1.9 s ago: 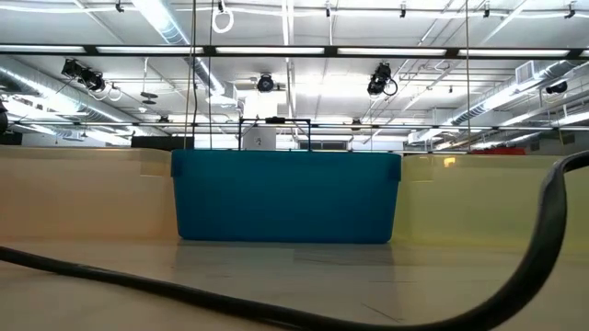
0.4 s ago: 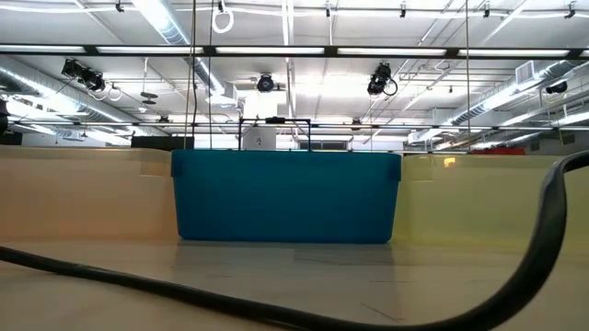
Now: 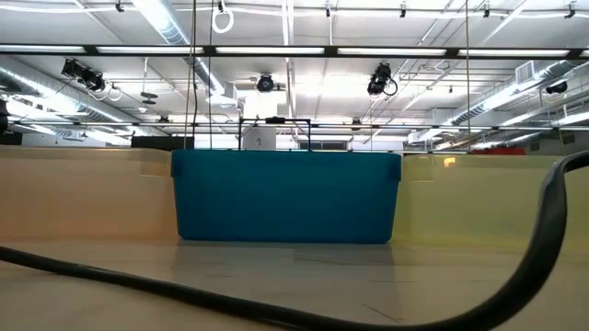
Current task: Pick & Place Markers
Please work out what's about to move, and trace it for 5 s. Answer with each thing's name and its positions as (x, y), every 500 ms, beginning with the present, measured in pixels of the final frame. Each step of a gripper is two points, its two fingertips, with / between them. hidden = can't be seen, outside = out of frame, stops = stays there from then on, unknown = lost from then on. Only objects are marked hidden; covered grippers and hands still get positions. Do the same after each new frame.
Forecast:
blue-capped marker: hidden hidden (421, 2) (431, 34) (441, 66) (442, 102) (431, 139) hidden hidden hidden hidden
robot's right gripper: outside outside (418, 11)/(412, 10) (419, 25)/(413, 23) (435, 92)/(428, 90) (433, 126)/(426, 124) (423, 159)/(416, 158) (425, 197)/(418, 196) (428, 220)/(420, 219) (439, 222)/(403, 216) (432, 184)/(397, 180)

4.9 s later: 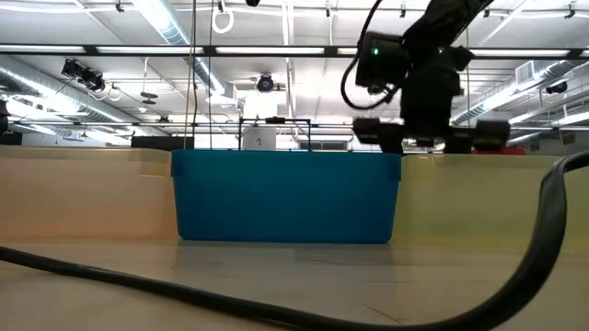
robot's right gripper: (437, 197)/(401, 193) (406, 126)/(385, 126) (361, 33)/(361, 54) outside/(339, 4) (343, 37)/(351, 50) (341, 43)/(351, 51) (343, 83)/(353, 88) (343, 128)/(353, 131) (350, 159)/(360, 162) (352, 182)/(362, 183) (353, 202)/(362, 202)

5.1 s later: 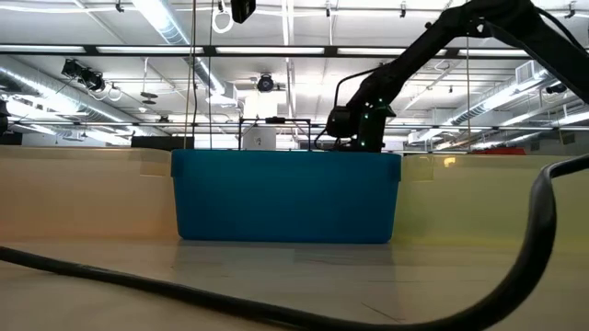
robot's right gripper: (353, 204)/(361, 204) (355, 214)/(362, 214) (361, 214)/(361, 214) (379, 178)/(379, 178) (388, 137)/(388, 137) (371, 134)/(371, 135) (332, 118)/(345, 125) (322, 111)/(338, 121) (315, 135)/(332, 143) (314, 173)/(332, 177) (324, 205)/(343, 206)

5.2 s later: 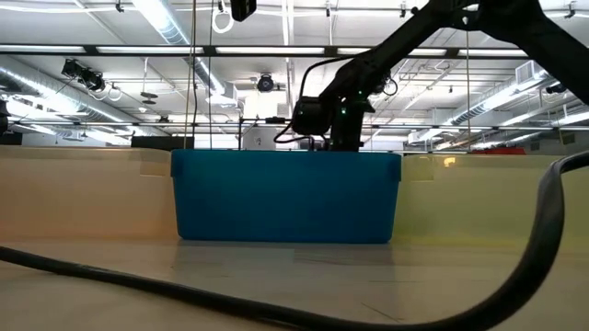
pink marker: hidden hidden hidden hidden (367, 123) (352, 50) (335, 3) hidden hidden hidden hidden
robot's right gripper: (324, 213)/(343, 214) (332, 220)/(342, 220) (349, 215)/(350, 215) (366, 186)/(366, 186) (388, 120)/(388, 120) (363, 57)/(364, 57) outside outside outside outside outside

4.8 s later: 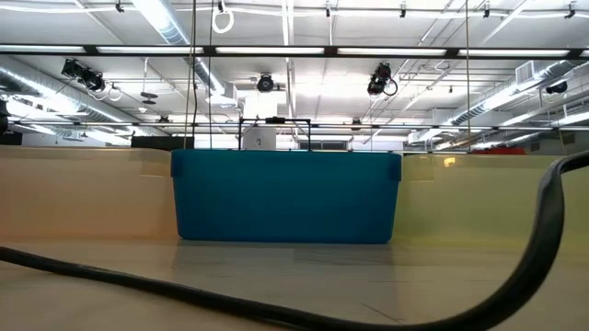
pink marker: hidden hidden hidden (283, 1) (282, 33) (280, 74) hidden hidden hidden hidden hidden
robot's left gripper: outside outside outside outside outside/(290, 3) (284, 81)/(280, 83) (294, 154)/(289, 156) (321, 175)/(316, 178) (325, 199)/(320, 201) (346, 191)/(330, 200) (356, 151)/(341, 161)

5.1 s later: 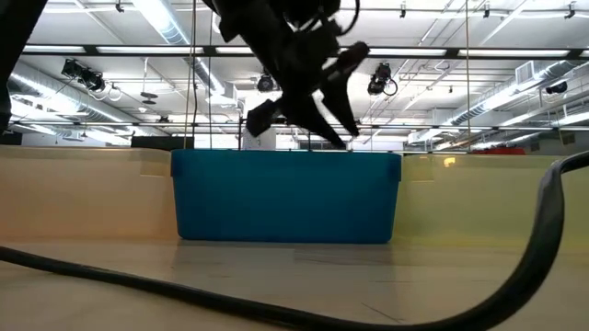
robot's left gripper: (357, 136)/(344, 146) (362, 47)/(358, 52) (358, 9)/(357, 9) outside outside outside (312, 3)/outside (255, 39)/(271, 26) (242, 81)/(260, 71) (247, 104)/(267, 98) (247, 133)/(268, 129)
robot's right gripper: outside (475, 14)/(469, 38) (467, 65)/(467, 83) (451, 104)/(454, 120) (447, 93)/(449, 106) (444, 101)/(447, 114) stops

